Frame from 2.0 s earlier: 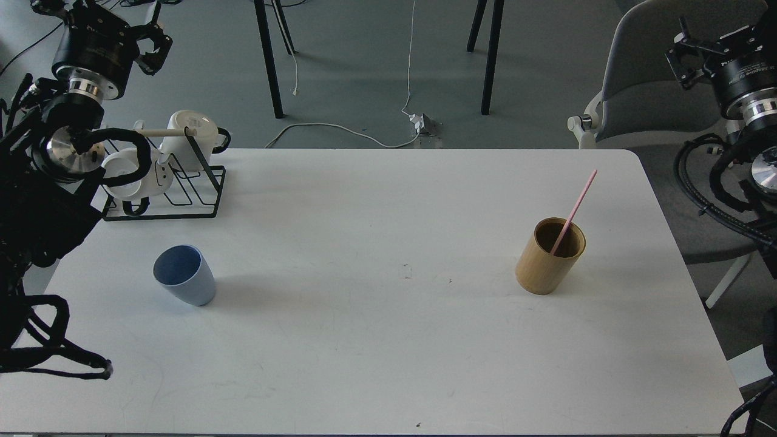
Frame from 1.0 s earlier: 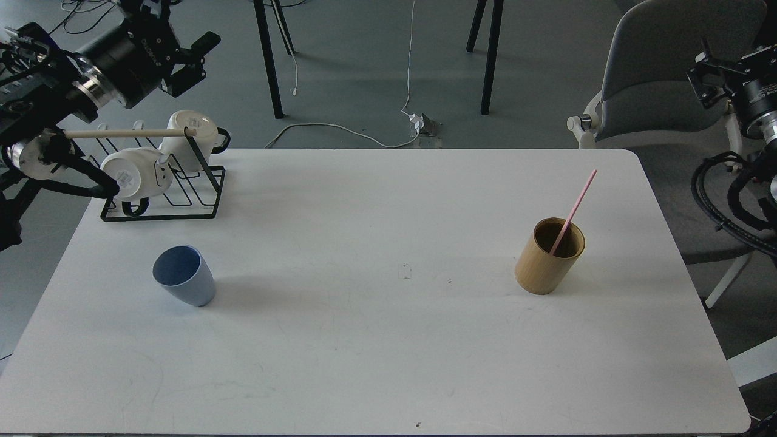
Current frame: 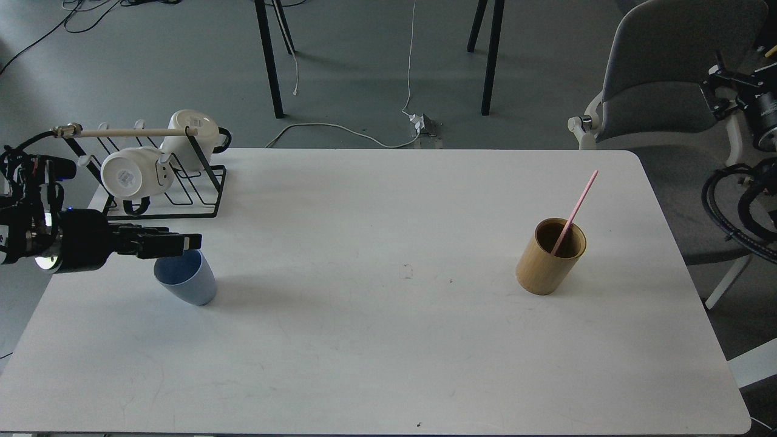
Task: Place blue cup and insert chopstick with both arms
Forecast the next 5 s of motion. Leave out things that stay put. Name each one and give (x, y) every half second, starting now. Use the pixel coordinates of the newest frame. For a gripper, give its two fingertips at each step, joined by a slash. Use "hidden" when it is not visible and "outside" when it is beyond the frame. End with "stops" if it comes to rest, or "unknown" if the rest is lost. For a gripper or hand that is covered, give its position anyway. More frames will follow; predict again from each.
blue cup: (185, 276) (185, 276) (185, 276) (209, 271) (349, 252) (427, 270) (421, 273) (421, 287) stops
robot's left gripper: (189, 233)/(157, 227) (180, 255)/(147, 245) (168, 253)/(161, 251) (171, 245)/(170, 245) (305, 164)/(303, 163) (413, 236)/(412, 234) (407, 241)/(405, 238) (410, 252)/(397, 235) (441, 139)/(403, 130) outside/(387, 32) outside
robot's right gripper: outside/(723, 46) outside/(734, 52) outside/(733, 51) outside/(733, 53) outside/(764, 44) outside outside outside outside outside (715, 71)/(724, 115)

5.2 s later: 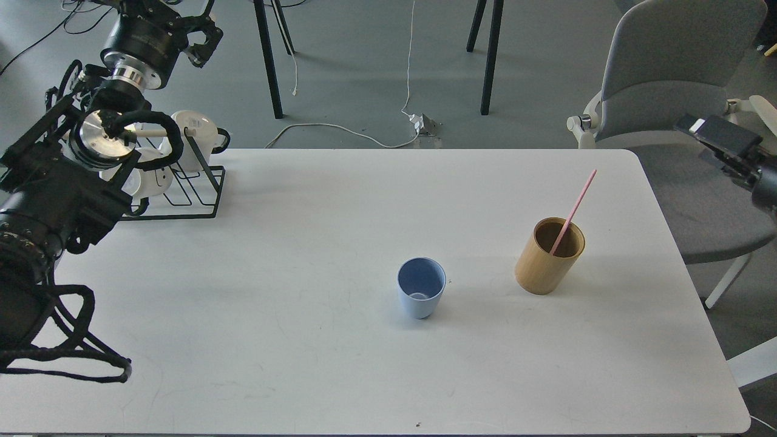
pink chopstick: (567, 226) (565, 225) (562, 224) (557, 223) (555, 221) (558, 214) (547, 167) (504, 132) (447, 202) (424, 227) (421, 244)
robot's left gripper: outside outside/(199, 22) outside/(193, 26) outside/(190, 24) outside/(185, 22) outside/(176, 20) outside/(167, 18) outside/(161, 14) outside/(160, 12) outside/(142, 9) outside/(141, 9)
robot's right gripper: (681, 120)/(704, 147) (578, 185)/(605, 189) (558, 208)/(569, 209) (560, 204)/(568, 205) (553, 200)/(561, 200) (552, 198)/(553, 198) (600, 89)/(602, 89) (477, 123)/(479, 123) (436, 186)/(438, 186) (411, 200)/(413, 200) (415, 213)/(427, 210)

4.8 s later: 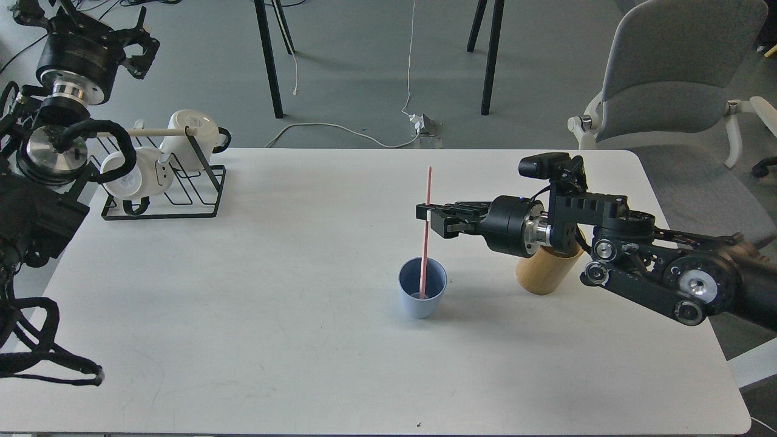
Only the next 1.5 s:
pink chopstick: (426, 233) (411, 255) (406, 257) (406, 257)
robot's left gripper: outside/(141, 9) outside/(137, 7) outside/(146, 11) outside/(160, 19)
robot's right gripper: (416, 210)/(424, 208) (420, 166)/(454, 162) outside/(575, 30) outside/(648, 26)

